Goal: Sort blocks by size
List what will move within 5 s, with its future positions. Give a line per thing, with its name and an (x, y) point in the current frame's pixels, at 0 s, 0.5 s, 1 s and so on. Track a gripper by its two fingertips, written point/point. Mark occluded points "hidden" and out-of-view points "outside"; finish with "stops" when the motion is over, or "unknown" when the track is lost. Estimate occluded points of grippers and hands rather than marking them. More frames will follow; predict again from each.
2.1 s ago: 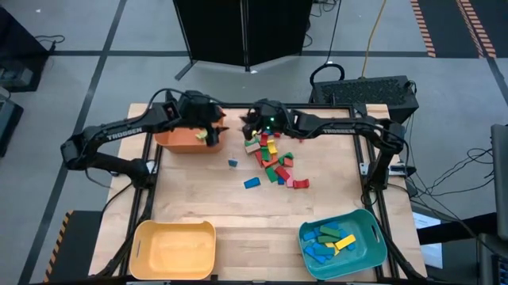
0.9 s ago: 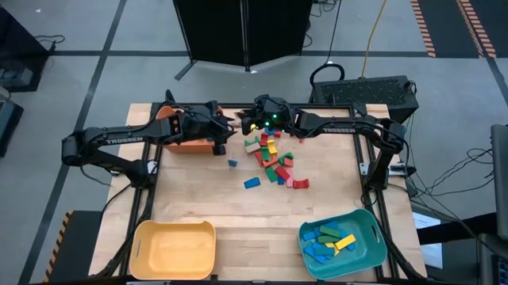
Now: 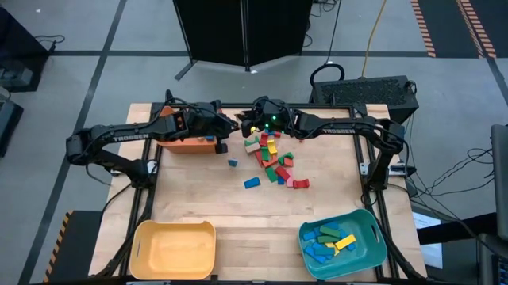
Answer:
natural wood arch block: (237, 119) (233, 117) (216, 122) (203, 127) (198, 131) stops
robot's left gripper: (238, 124)/(238, 127) (231, 121)/(232, 122) (212, 121)/(212, 122) (204, 123)/(205, 124) (200, 123)/(201, 125) (199, 120)/(203, 126) stops
robot's right gripper: (238, 115)/(241, 113) (238, 116)/(242, 113) (257, 123)/(262, 120) (268, 124)/(273, 122) (274, 132)/(279, 131) (278, 131)/(284, 130) (277, 132)/(283, 131) (277, 143)/(283, 141) (279, 130)/(285, 129) (280, 130)/(286, 129) (277, 137)/(283, 135)

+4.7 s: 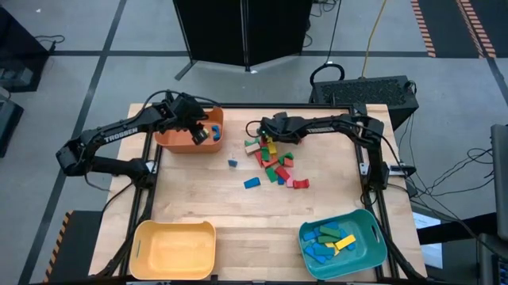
red arch block: hidden hidden hidden hidden hidden (243, 126) (235, 130) (233, 130) (232, 128) stops
robot's left gripper: (200, 119)/(204, 126) (200, 119)/(204, 125) (200, 119)/(204, 125) (204, 115)/(208, 121) (214, 118)/(217, 125) (224, 124)/(225, 132) (228, 126)/(230, 140) (231, 127)/(233, 140) (232, 130)/(233, 137) (228, 125)/(230, 132) (228, 126)/(229, 132)
robot's right gripper: (278, 133)/(285, 132) (276, 136)/(283, 135) (277, 134)/(280, 134) (278, 131)/(279, 131) (269, 117)/(270, 117) (248, 124)/(249, 123) (241, 126)/(242, 125) (239, 126)/(239, 125) (239, 126)/(239, 125) (240, 125)/(242, 123) (239, 127)/(243, 121)

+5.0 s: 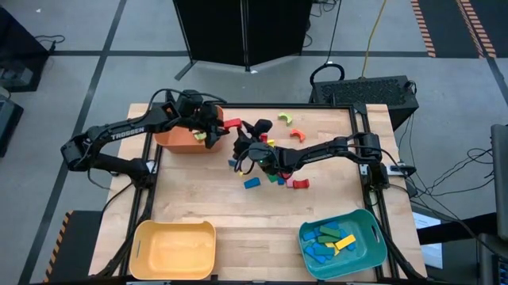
red arch block: (232, 124) (212, 130) (191, 136) (179, 140) stops
robot's left gripper: (228, 126)/(229, 132) (220, 120)/(222, 127) (209, 116)/(212, 122) (210, 116)/(213, 122) (210, 116)/(213, 122) (210, 116)/(213, 123) (210, 116)/(213, 123) (209, 118)/(212, 124) (210, 122)/(213, 129) (209, 129)/(211, 135) (209, 129)/(212, 135)
robot's right gripper: (239, 127)/(243, 121) (249, 125)/(254, 119) (261, 118)/(267, 112) (286, 111)/(292, 106) (284, 112)/(289, 107) (286, 115)/(291, 109) (280, 119)/(285, 113) (277, 128)/(280, 122) (271, 115)/(277, 110) (250, 148)/(252, 144) (250, 147)/(250, 141)

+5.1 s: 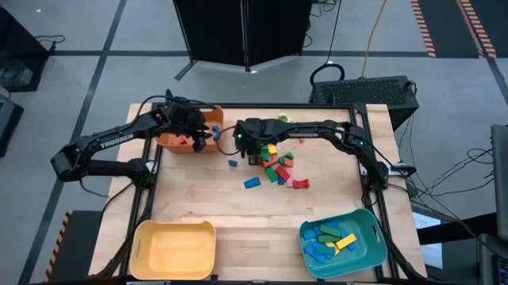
robot's left gripper: (209, 129)/(212, 135) (210, 129)/(212, 135) (211, 129)/(213, 135) (212, 128)/(214, 134) (214, 129)/(215, 136) (217, 133)/(218, 141) (217, 131)/(219, 139) (226, 135)/(227, 143) (233, 145)/(231, 153) (239, 148)/(235, 161) (244, 151)/(238, 165)
robot's right gripper: (249, 148)/(249, 141) (248, 155)/(246, 146) (252, 157)/(250, 149) (252, 154)/(251, 148) (246, 151)/(246, 145) (244, 152)/(244, 147) (241, 142)/(241, 136) (244, 146)/(244, 141) (243, 154)/(241, 149) (240, 159)/(238, 153) (240, 159)/(238, 153)

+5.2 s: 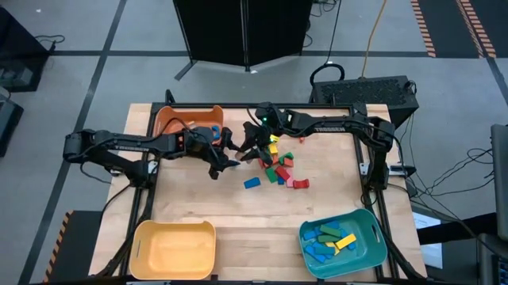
natural wood block: (240, 154) (239, 147) (238, 141) (221, 129) (197, 133) (190, 136) stops
teal bin with blocks: (342, 244) (342, 244) (342, 244) (342, 244) (342, 244) (341, 244) (341, 244) (332, 245) stops
robot's left gripper: (244, 152)/(240, 163) (243, 153)/(241, 160) (238, 139)/(237, 146) (218, 123)/(220, 130) (203, 117)/(206, 123) (199, 122)/(203, 127) stops
robot's right gripper: (240, 159)/(238, 153) (240, 159)/(238, 154) (241, 151)/(241, 142) (250, 139)/(254, 131) (261, 127)/(267, 120) (283, 103)/(290, 96) (288, 111)/(294, 106) (286, 117)/(291, 111) (287, 117)/(292, 111) (258, 115)/(263, 109) (257, 118)/(263, 113)

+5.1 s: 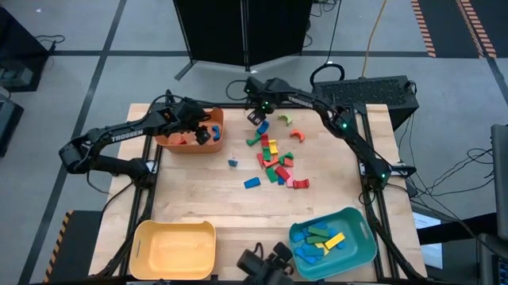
teal bin with blocks: (333, 244) (344, 241) stops
blue arch block: (263, 127) (263, 127) (263, 127) (263, 127) (263, 127) (263, 127) (263, 127) (263, 127) (259, 129) (252, 133) (247, 136)
green arch block: (253, 140) (253, 140) (253, 140) (253, 140) (253, 140) (253, 140) (253, 140) (253, 140) (252, 142) (248, 145) (245, 148)
robot's right gripper: (261, 117)/(267, 111) (274, 115)/(280, 109) (278, 117)/(284, 111) (276, 121)/(281, 116) (275, 119)/(280, 115) (282, 115)/(282, 115) (276, 120)/(276, 120) (281, 118)/(281, 118) (279, 120)/(279, 120) (272, 125)/(272, 125) (261, 123)/(261, 123)

